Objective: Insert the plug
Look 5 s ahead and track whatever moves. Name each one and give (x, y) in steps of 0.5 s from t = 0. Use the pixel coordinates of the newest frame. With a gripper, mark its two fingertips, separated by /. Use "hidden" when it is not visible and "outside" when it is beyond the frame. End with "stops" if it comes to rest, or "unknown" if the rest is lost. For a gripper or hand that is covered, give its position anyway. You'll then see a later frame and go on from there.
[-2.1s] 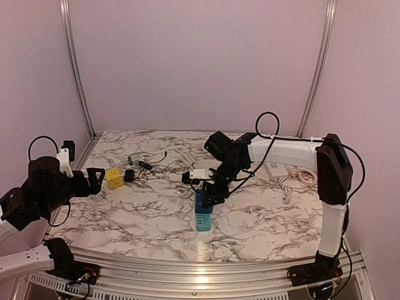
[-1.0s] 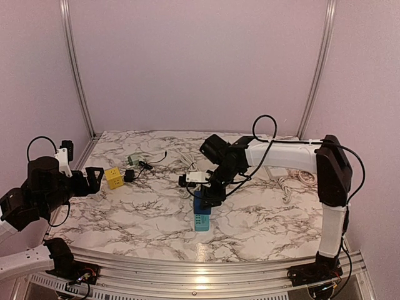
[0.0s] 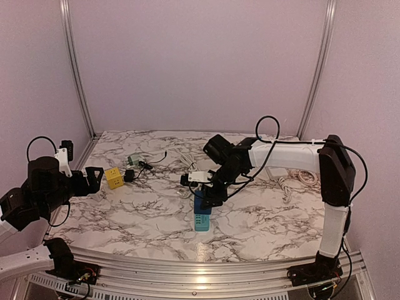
blue cube adapter: (202, 202) (204, 202) (207, 202) (210, 202) (210, 202) (210, 202) (210, 202) (210, 202) stops
teal power strip: (202, 214) (202, 214) (206, 213) (208, 212) stops
robot's right gripper: (205, 209)/(205, 197) (204, 207)/(205, 195) (209, 207)/(210, 194) (209, 207)/(210, 194) (212, 208)/(214, 189) (212, 200)/(216, 176) (211, 197)/(218, 174) (211, 197)/(220, 175) (214, 197)/(224, 176) (213, 197)/(224, 176) (219, 191)/(230, 170)

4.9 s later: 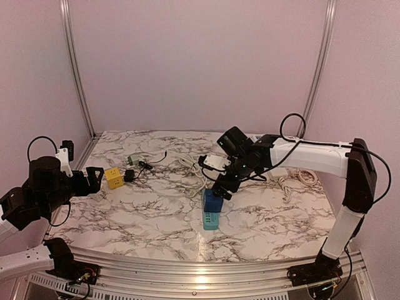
blue cube adapter: (213, 201) (212, 201) (212, 201) (212, 201) (212, 201) (212, 201) (213, 200) (214, 197) (204, 176) (195, 155) (194, 148)
teal power strip: (210, 212) (211, 212) (211, 212) (211, 212) (211, 212) (211, 212) (212, 212) (213, 207) (202, 185) (194, 164) (193, 157)
robot's left gripper: (79, 173)/(103, 170) (79, 173)/(103, 170) (79, 173)/(102, 170) (80, 173)/(103, 171) (80, 173)/(103, 171) (80, 173)/(103, 171) (79, 173)/(102, 170) (79, 173)/(102, 170) (79, 173)/(102, 170) (81, 174)/(104, 172) (96, 158)/(122, 155)
robot's right gripper: (216, 194)/(227, 172) (226, 166)/(244, 146) (220, 188)/(239, 171) (214, 218)/(233, 201) (214, 231)/(233, 214) (209, 230)/(229, 214) (208, 228)/(225, 216) (211, 216)/(224, 208) (206, 190)/(217, 184) (190, 158)/(203, 153) (199, 135)/(218, 128)

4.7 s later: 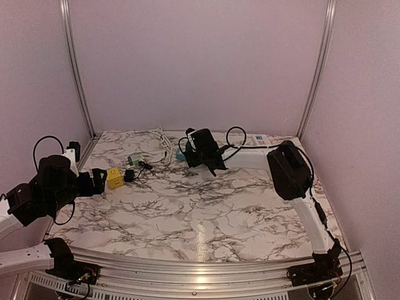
light green plug adapter: (134, 160) (134, 160) (134, 160) (134, 160) (134, 161) (139, 165) (142, 181) (141, 194) stops
black power adapter with cable: (130, 175) (130, 175) (130, 175) (130, 175) (130, 175) (132, 176) (133, 188) (132, 203) stops
yellow cube socket: (114, 178) (114, 178) (114, 178) (114, 178) (114, 178) (114, 178) (114, 178) (114, 179) (114, 178) (114, 179) (119, 185)
robot's left gripper: (82, 175)/(106, 173) (105, 149)/(129, 144) (126, 142)/(143, 136) (127, 153)/(139, 151) (129, 155)/(137, 154) (134, 160)/(143, 160) (137, 173)/(147, 173) (136, 187)/(147, 187) (127, 162)/(145, 160) (107, 160)/(121, 158) (106, 175)/(117, 173)
robot's right gripper: (189, 156)/(204, 149) (210, 136)/(230, 128) (223, 158)/(244, 148) (224, 169)/(245, 159) (220, 173)/(240, 162) (219, 172)/(240, 161) (217, 172)/(238, 161) (214, 168)/(235, 157) (213, 169)/(233, 158) (211, 171)/(232, 159) (210, 171)/(230, 159)

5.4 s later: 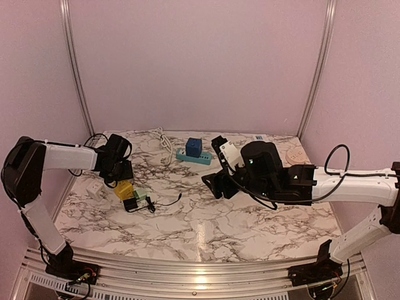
blue cube adapter: (194, 148) (194, 148) (194, 148) (194, 148) (191, 148) (174, 155) (159, 160) stops
teal power strip: (194, 157) (194, 157) (194, 157) (194, 157) (191, 157) (175, 164) (161, 170) stops
robot's left gripper: (115, 176)/(129, 173) (133, 147)/(154, 143) (128, 160)/(152, 157) (101, 162)/(125, 155) (94, 172)/(117, 165) (96, 173)/(120, 167) (100, 177)/(124, 171) (102, 178)/(126, 173) (121, 163)/(145, 161) (143, 153)/(159, 153) (145, 151)/(164, 151)
robot's right gripper: (203, 179)/(222, 165) (211, 165)/(231, 155) (222, 146)/(233, 145) (211, 148)/(219, 149) (207, 155)/(212, 156) (189, 165)/(193, 166) (161, 173)/(165, 173) (154, 171)/(157, 170) (169, 156)/(174, 155) (203, 173)/(209, 169) (209, 174)/(215, 170)

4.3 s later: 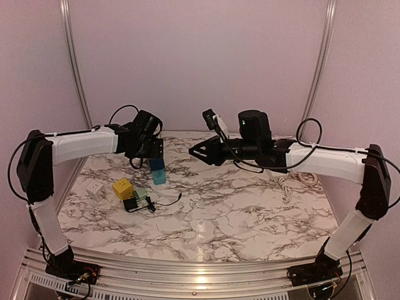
blue cube adapter: (156, 160) (156, 160) (156, 160) (156, 160) (156, 159) (154, 158) (145, 155) (128, 156) (110, 157) (98, 160) (94, 162)
teal power strip: (157, 171) (157, 171) (157, 171) (157, 170) (156, 170) (154, 169) (145, 166) (127, 167) (110, 168) (98, 170) (95, 172)
robot's left gripper: (139, 150)/(159, 150) (143, 148)/(163, 148) (147, 158)/(164, 158) (148, 159)/(163, 159) (147, 159)/(162, 159) (148, 159)/(162, 159) (137, 151)/(150, 152) (114, 148)/(127, 149) (98, 154)/(111, 155) (91, 158)/(104, 160) (86, 161)/(103, 163)
robot's right gripper: (190, 151)/(195, 148) (209, 174)/(214, 171) (209, 174)/(215, 171) (209, 173)/(215, 170) (209, 175)/(215, 171) (209, 174)/(215, 171) (209, 173)/(215, 170) (208, 175)/(214, 172) (207, 177)/(213, 174) stops

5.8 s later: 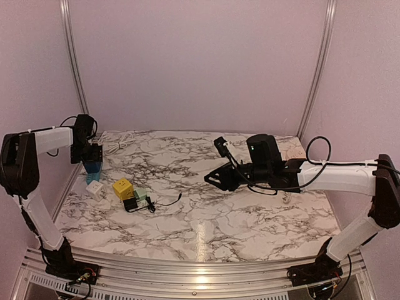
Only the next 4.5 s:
robot's left gripper: (80, 160)/(99, 159) (93, 148)/(93, 148) (97, 157)/(97, 157) (92, 138)/(92, 138) (93, 155)/(93, 155) (93, 156)/(93, 156) (92, 157)/(92, 157) (92, 154)/(93, 154) (90, 143)/(98, 139) (90, 154)/(112, 149)
robot's right gripper: (205, 179)/(211, 175) (204, 179)/(209, 176) (203, 180)/(209, 176) (202, 181)/(208, 177) (202, 181)/(208, 177) (203, 182)/(209, 179) (203, 182)/(209, 178) (203, 182)/(210, 178) (209, 177)/(227, 166) (245, 157)/(268, 150)

